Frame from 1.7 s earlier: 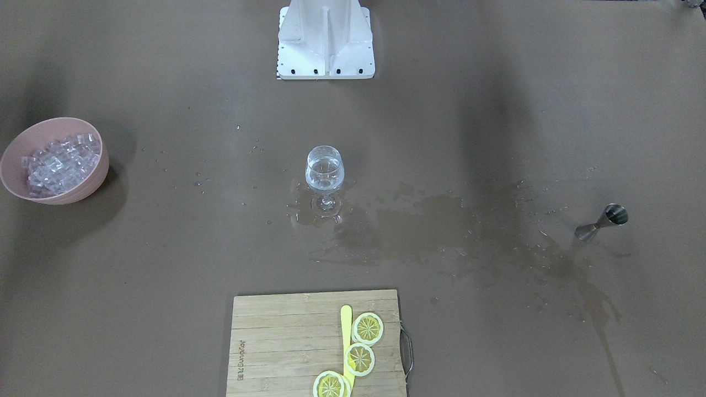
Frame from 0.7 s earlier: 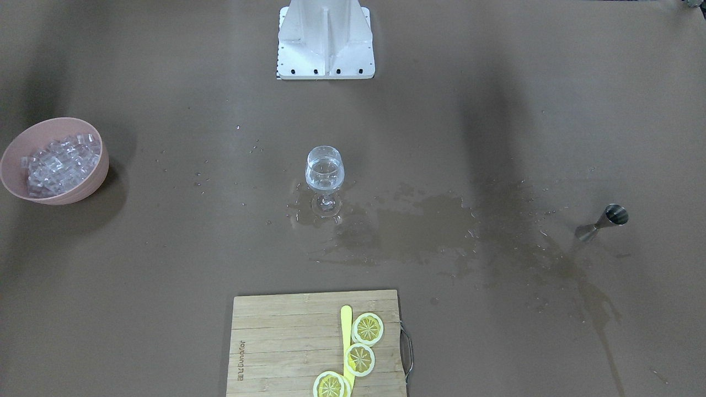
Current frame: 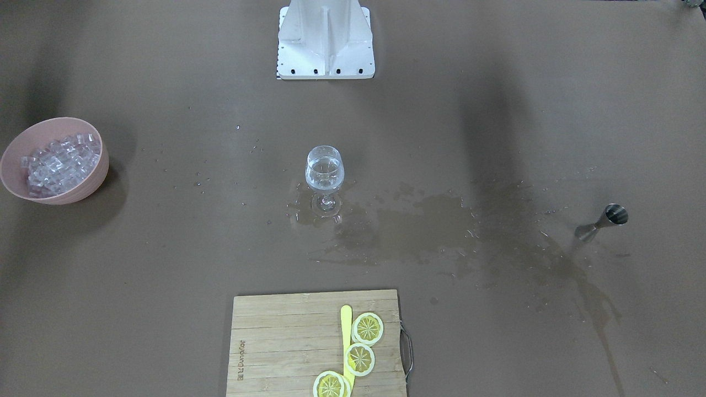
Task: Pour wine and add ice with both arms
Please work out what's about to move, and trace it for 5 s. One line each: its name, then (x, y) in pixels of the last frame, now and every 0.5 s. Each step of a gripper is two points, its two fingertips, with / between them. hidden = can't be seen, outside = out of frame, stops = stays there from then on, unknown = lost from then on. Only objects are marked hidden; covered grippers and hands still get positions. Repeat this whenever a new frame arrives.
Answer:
robot's left gripper: outside outside outside outside/(682, 192) (699, 204)/(656, 189) (662, 214)/(620, 201) (643, 218)/(601, 208) (640, 228)/(598, 219) (632, 230)/(590, 222) (622, 233)/(584, 225) (617, 237)/(583, 231)

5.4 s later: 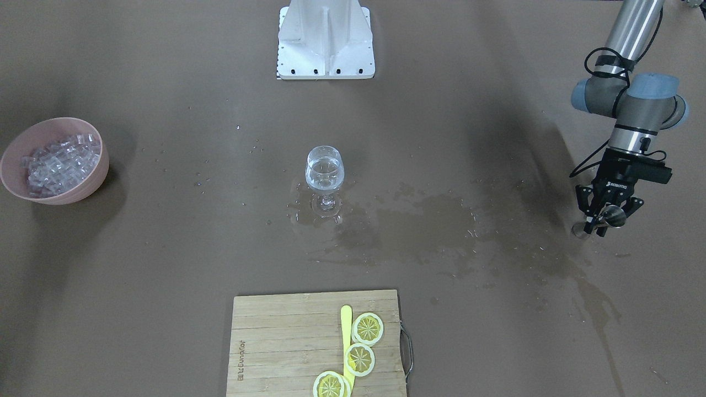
steel jigger: (601, 222) (585, 215) (569, 208) (566, 206) (574, 208) (569, 208) (555, 207) (536, 205) (467, 194) (413, 184) (379, 176)
robot's left gripper: (604, 236)/(583, 232) (579, 231)/(570, 228) (557, 225)/(548, 221) (548, 220)/(539, 214) (563, 224)/(553, 218) (565, 227)/(555, 220) (561, 226)/(551, 219) (526, 230)/(515, 223) (446, 218)/(436, 211) (398, 205)/(389, 200) (379, 194)/(372, 191)

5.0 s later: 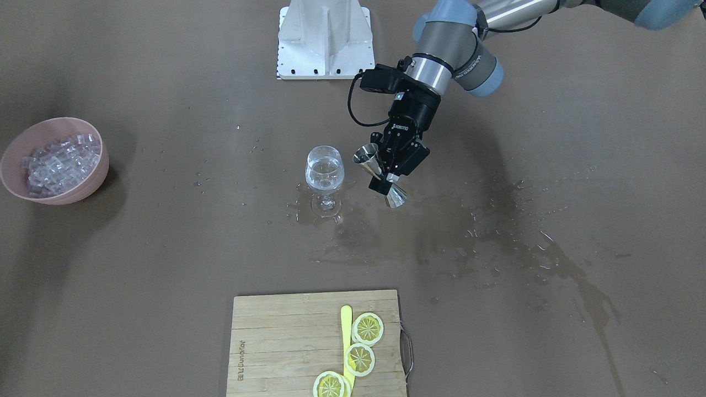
steel jigger: (379, 176) (364, 169) (360, 167) (361, 167) (360, 162) (357, 155) (354, 149) (412, 176) (502, 222) (574, 259) (635, 291)
robot's left gripper: (380, 194)/(373, 191) (361, 184)/(356, 182) (359, 185)/(356, 185) (362, 184)/(361, 185) (363, 182)/(363, 184) (355, 175)/(357, 177) (349, 168)/(350, 171) (404, 182)/(399, 185) (512, 243)/(498, 243) (605, 294)/(592, 296) (638, 303)/(627, 305)

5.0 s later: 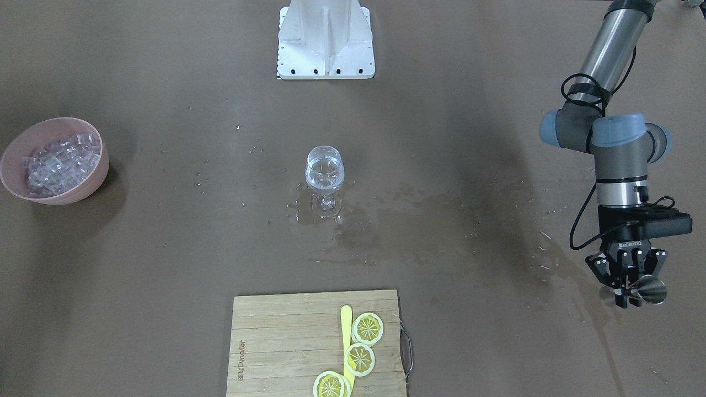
steel jigger: (635, 291) (632, 281) (629, 271) (627, 265) stops
robot's left gripper: (637, 304)/(625, 306) (650, 288)/(640, 289) (632, 281)/(623, 282) (626, 278)/(615, 279) (632, 258)/(594, 261) (644, 217)/(607, 217) (678, 189)/(645, 188) (682, 181)/(656, 179) (684, 186)/(661, 183) (656, 186)/(639, 182) (675, 179)/(647, 175)
robot's right gripper: outside outside outside outside outside (11, 199)/outside (53, 170)/(1, 179) (60, 134)/(11, 141) (54, 135)/(8, 133) (55, 141)/(9, 139) (56, 154)/(12, 150)

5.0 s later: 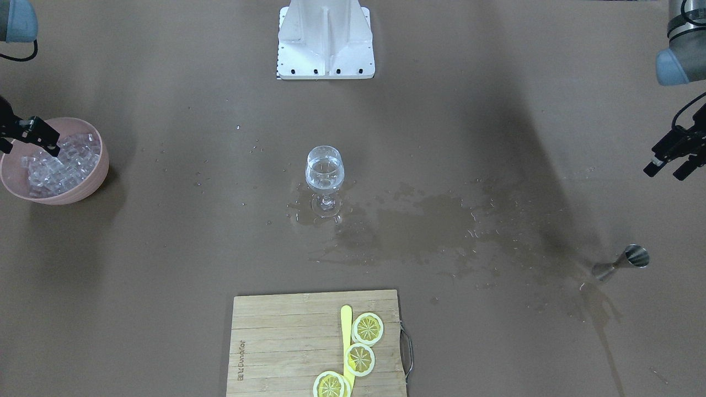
clear ice cube: (61, 169) (61, 169) (61, 169) (61, 169) (117, 162) (175, 155) (234, 148) (285, 153) (322, 160) (323, 167) (324, 174)
robot's right gripper: (56, 154)/(12, 150) (62, 165)/(22, 157) (66, 172)/(35, 166) (61, 170)/(50, 168) (69, 162)/(58, 161) (113, 166)/(101, 165) (230, 158)/(218, 156) (318, 164)/(306, 161) (328, 168)/(313, 164) (327, 169)/(287, 159) (223, 193)/(176, 185)

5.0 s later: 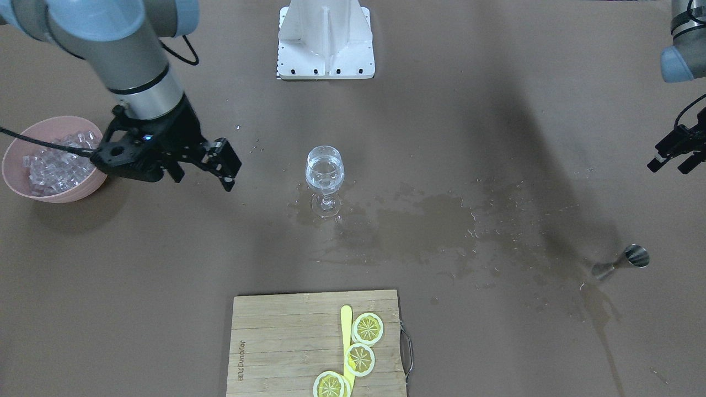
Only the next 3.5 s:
robot's left gripper: (680, 172)/(651, 170) outside/(689, 175) outside outside outside outside stops
robot's right gripper: (232, 191)/(185, 183) (94, 210)/(39, 207) outside outside outside outside stops

